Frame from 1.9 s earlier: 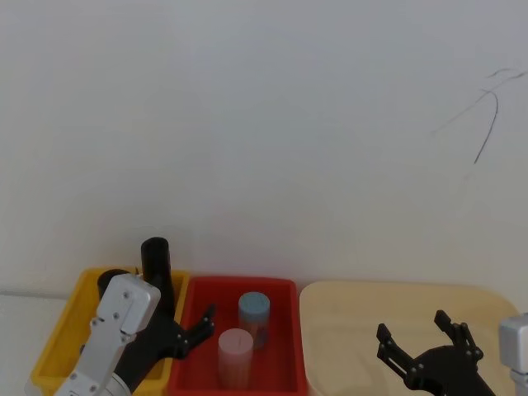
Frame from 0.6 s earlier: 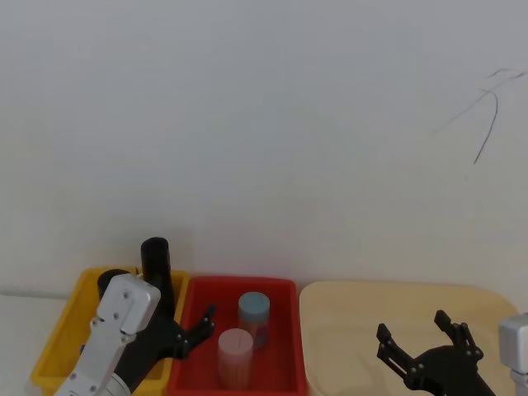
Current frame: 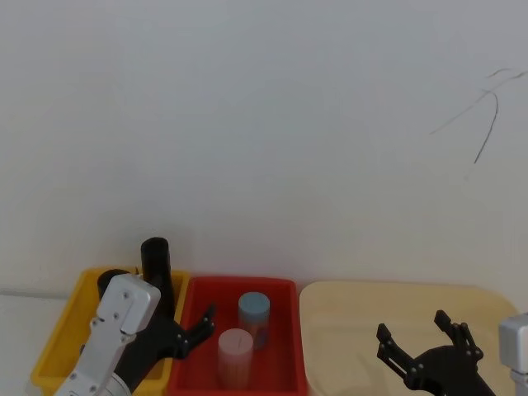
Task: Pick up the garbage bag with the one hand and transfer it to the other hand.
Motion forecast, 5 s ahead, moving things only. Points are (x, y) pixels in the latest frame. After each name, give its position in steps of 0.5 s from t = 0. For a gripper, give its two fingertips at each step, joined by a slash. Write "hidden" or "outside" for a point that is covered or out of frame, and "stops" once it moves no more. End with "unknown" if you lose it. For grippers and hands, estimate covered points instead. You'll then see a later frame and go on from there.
black garbage bag roll: (120, 320) (120, 320) (120, 320) (120, 320) (120, 320) (120, 320) (120, 320) (119, 320) (117, 318) (122, 309) (142, 273)
robot's left gripper: (165, 277)/(216, 307) (165, 280)/(214, 311) (136, 299)/(181, 333) (108, 307)/(151, 338) (88, 301)/(132, 327) (92, 294)/(135, 318) (101, 286)/(143, 310) (104, 282)/(145, 305) (113, 285)/(138, 300) (120, 280)/(142, 293) (140, 240)/(162, 254)

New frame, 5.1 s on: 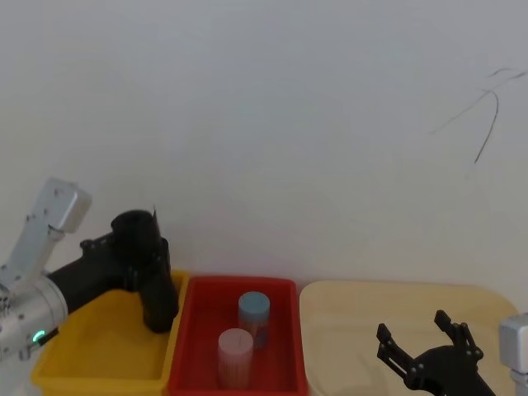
black garbage bag roll: (146, 265) (177, 245) (194, 237) (216, 246) (243, 260) (263, 271) (283, 282) (296, 290) (297, 292) (302, 291) (327, 286)
robot's left gripper: (144, 230)/(167, 245) (177, 205)/(200, 221) (193, 201)/(215, 218) (212, 209)/(234, 226) (251, 228)/(271, 247) (277, 245)/(296, 266) (291, 254)/(310, 276) (301, 258)/(320, 281) (304, 261)/(323, 283) (302, 257)/(329, 288) (292, 253)/(327, 294)
robot's right gripper: (383, 324)/(439, 310) (383, 324)/(439, 310) (380, 322)/(436, 307) (356, 320)/(409, 298) (313, 331)/(360, 301) (288, 330)/(332, 300) (275, 328)/(318, 298) (262, 330)/(304, 301) (261, 326)/(290, 305) (267, 320)/(287, 306) (283, 309)/(303, 297)

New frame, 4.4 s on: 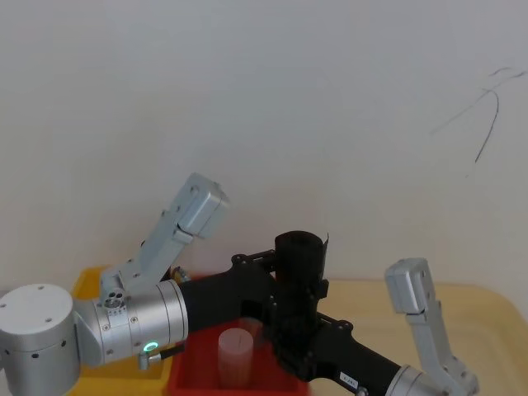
black garbage bag roll: (297, 292) (322, 287) (347, 283) (363, 309) (357, 354) (347, 355) (350, 354) stops
robot's left gripper: (303, 259)/(327, 286) (295, 253)/(331, 295) (265, 244)/(301, 283) (217, 225)/(258, 256) (168, 211)/(215, 236) (131, 204)/(181, 225) (119, 202)/(171, 222) (116, 202)/(167, 222) stops
robot's right gripper: (266, 321)/(286, 307) (278, 311)/(298, 299) (311, 297)/(331, 288) (345, 294)/(366, 287) (352, 297)/(389, 286) (349, 299)/(394, 286) (311, 316)/(352, 292) (274, 327)/(311, 299) (258, 327)/(293, 300) (239, 333)/(274, 306) (227, 339)/(262, 310)

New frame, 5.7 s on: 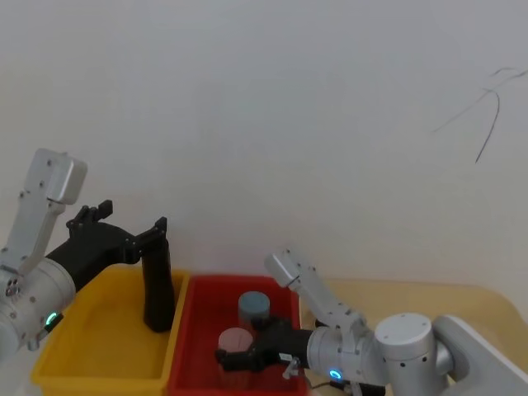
pink-lidded toothpick jar: (235, 359) (235, 359) (233, 360) (239, 346) (245, 332) (281, 280) (345, 244) (387, 262) (414, 298) (437, 336) (459, 374)
robot's right gripper: (217, 351)/(250, 320) (211, 357)/(244, 325) (215, 354)/(237, 332) (215, 352)/(236, 331) (227, 324)/(250, 304) (264, 266)/(291, 248) (327, 226)/(358, 212) (382, 245)/(415, 234) (384, 274)/(420, 262) (378, 286)/(427, 270) (377, 289)/(427, 273)

